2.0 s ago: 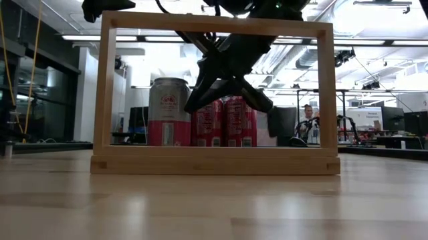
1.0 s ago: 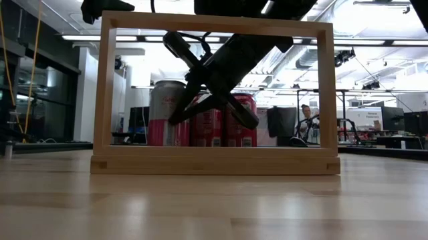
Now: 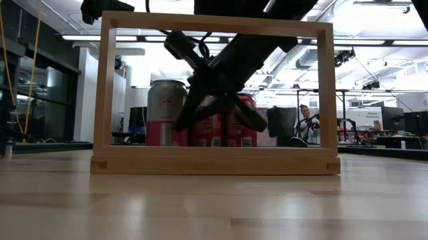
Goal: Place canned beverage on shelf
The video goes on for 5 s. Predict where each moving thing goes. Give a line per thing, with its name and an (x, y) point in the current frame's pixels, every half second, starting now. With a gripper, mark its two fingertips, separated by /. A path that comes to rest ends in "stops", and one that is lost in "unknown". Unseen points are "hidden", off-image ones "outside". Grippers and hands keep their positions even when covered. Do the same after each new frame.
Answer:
robot's left gripper: (135, 6)/outside (135, 6)/outside (135, 6)/outside (135, 6)/outside (135, 7)/outside (135, 7)/outside (135, 7)/outside (135, 7)/outside (135, 8)/outside (135, 7)/outside outside
robot's right gripper: (176, 130)/(176, 130) (166, 145)/(166, 145) (161, 157)/(161, 157) (158, 158)/(158, 158) (161, 152)/(161, 152) (163, 152)/(163, 152) (187, 144)/(187, 144) (246, 120)/(246, 120) (301, 68)/(301, 68) (297, 46)/(297, 46) outside

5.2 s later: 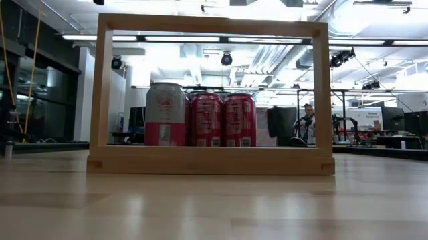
robot's left gripper: outside outside outside outside outside (72, 1)/outside outside outside outside outside outside
robot's right gripper: outside outside outside outside outside outside outside outside outside/(267, 3) stops

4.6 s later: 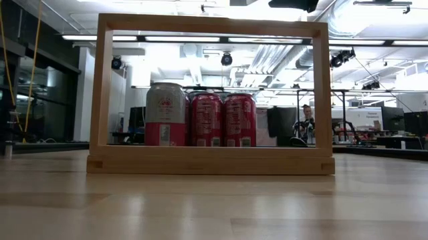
silver and pink can: hidden hidden hidden hidden hidden (28, 7) (104, 3) (182, 0) (193, 0) (197, 0) (197, 0)
robot's left gripper: outside outside outside outside outside outside (103, 4)/outside outside outside outside outside
robot's right gripper: outside/(268, 5) outside/(268, 6) outside/(268, 6) outside/(268, 7) outside/(269, 9) outside/(269, 9) outside outside outside outside outside/(190, 1)

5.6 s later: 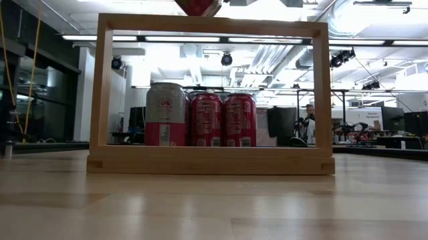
silver and pink can: (197, 0) (199, 0) (260, 46) (258, 16) (217, 9) (202, 4) (188, 10) (169, 15) (183, 8) (191, 2) (192, 0)
robot's left gripper: outside outside (151, 6)/outside outside outside outside outside (177, 2)/outside outside outside outside
robot's right gripper: outside/(188, 5) outside/(191, 8) (259, 50)/(256, 59) (247, 3)/(253, 33) outside/(209, 11) outside/(196, 10) outside/(200, 13) outside/(209, 1) outside outside/(203, 1) outside

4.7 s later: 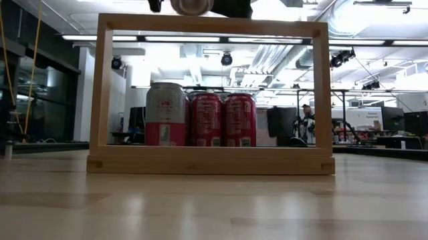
silver and pink can: (192, 0) (193, 1) (193, 2) (209, 12) (226, 21) (236, 33) (216, 56) (212, 52) (216, 34) (224, 17) (223, 15)
robot's left gripper: outside outside outside outside outside outside outside outside outside (190, 15)/outside (215, 17)/outside
robot's right gripper: outside/(198, 5) outside outside outside outside/(243, 22) (240, 19)/(243, 45) (217, 50)/(223, 72) (212, 47)/(217, 70) (220, 11)/(223, 36) outside/(230, 23) outside/(228, 19)

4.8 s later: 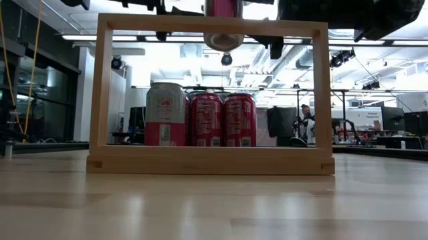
silver and pink can: (223, 15) (223, 15) (223, 15) (209, 15) (194, 28) (196, 33) (200, 33) (204, 33) (208, 33) (205, 39) (202, 43)
robot's left gripper: (208, 15)/outside (220, 14)/outside (221, 7)/outside (208, 5)/outside (195, 22)/outside (197, 29)/(200, 1) (220, 25)/outside (227, 26)/outside (222, 27)/outside (222, 30)/(216, 2) (218, 36)/(212, 8)
robot's right gripper: outside/(229, 23) outside/(228, 21) outside/(228, 21) outside/(228, 18) outside/(229, 16) outside outside/(216, 2) (244, 1)/(218, 4) (254, 6)/(223, 4) (242, 6)/(213, 2) (230, 23)/(203, 17)

